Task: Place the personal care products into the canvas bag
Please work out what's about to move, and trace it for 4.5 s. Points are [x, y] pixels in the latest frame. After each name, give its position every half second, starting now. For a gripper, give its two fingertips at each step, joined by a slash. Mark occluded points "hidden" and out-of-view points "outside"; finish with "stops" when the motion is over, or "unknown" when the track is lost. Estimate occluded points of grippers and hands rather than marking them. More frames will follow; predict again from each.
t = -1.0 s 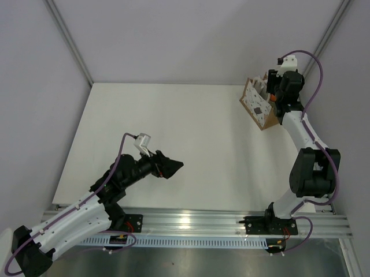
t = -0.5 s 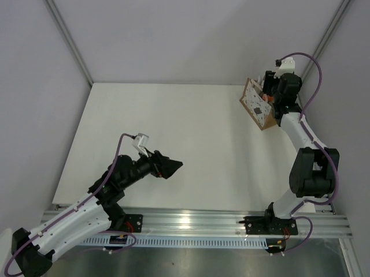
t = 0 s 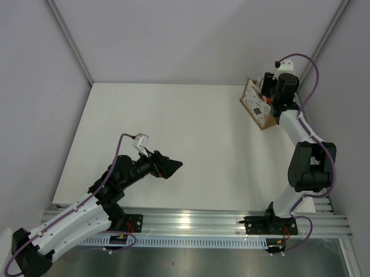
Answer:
robot's left gripper: [169, 158]/[181, 162] [169, 158]/[181, 162] [169, 158]/[181, 162] [169, 158]/[181, 162] [169, 158]/[181, 162] [169, 158]/[181, 162] [166, 157]/[180, 161] [160, 154]/[175, 159] stops
robot's right gripper: [266, 85]/[278, 86] [268, 82]/[280, 84] [269, 96]/[280, 97] [266, 98]/[277, 99] [267, 95]/[280, 97] [264, 76]/[279, 80] [246, 81]/[256, 82] [200, 156]/[217, 150] [212, 144]/[231, 142] [213, 145]/[232, 143]

